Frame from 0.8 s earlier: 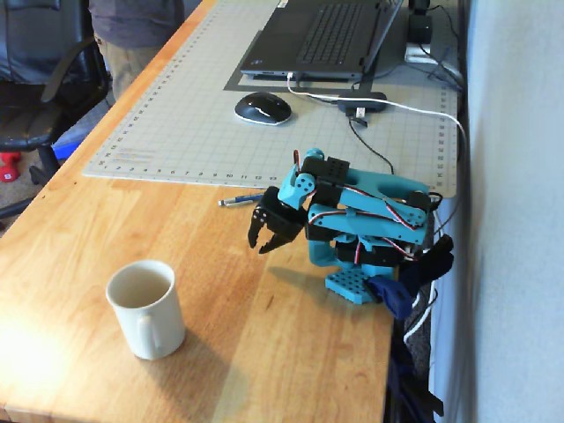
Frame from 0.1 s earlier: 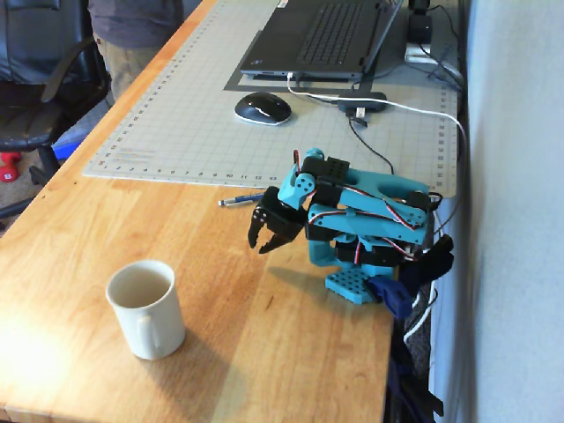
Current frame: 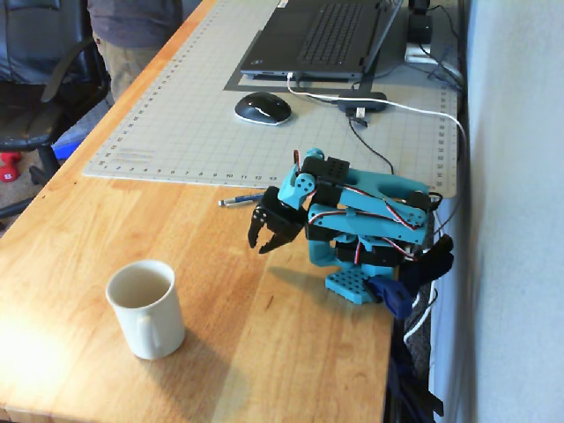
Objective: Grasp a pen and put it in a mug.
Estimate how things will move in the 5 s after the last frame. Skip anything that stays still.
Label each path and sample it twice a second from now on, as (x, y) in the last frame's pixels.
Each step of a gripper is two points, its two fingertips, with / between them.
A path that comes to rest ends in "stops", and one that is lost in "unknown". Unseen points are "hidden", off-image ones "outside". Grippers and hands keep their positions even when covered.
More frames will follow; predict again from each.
blue pen: (260, 197) (260, 197) (260, 197) (260, 197) (260, 197) (260, 197) (260, 197) (260, 197) (238, 188) (210, 178) (143, 182)
gripper: (258, 252)/(254, 249) (257, 229)/(253, 226) (271, 186)/(268, 183) (269, 191)/(257, 178) (260, 188)/(255, 174) (256, 190)/(251, 177) (259, 203)/(254, 191) (258, 202)/(256, 199) (249, 206)/(248, 204) (203, 183)/(200, 179) (151, 179)/(149, 175)

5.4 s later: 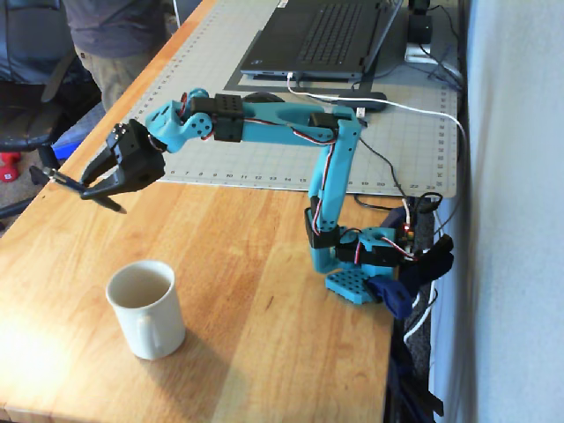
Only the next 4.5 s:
blue pen: (85, 190) (96, 212) (108, 234) (120, 256) (124, 274) (129, 293) (132, 301) (135, 306) stops
gripper: (80, 195)/(78, 189) (72, 230)/(69, 224) (117, 242)/(113, 236) (117, 263)/(113, 257) (135, 300)/(131, 294) (131, 293)/(119, 273) (155, 274)/(139, 256) (217, 227)/(198, 220) (255, 237)/(248, 235) (253, 244)/(247, 241)

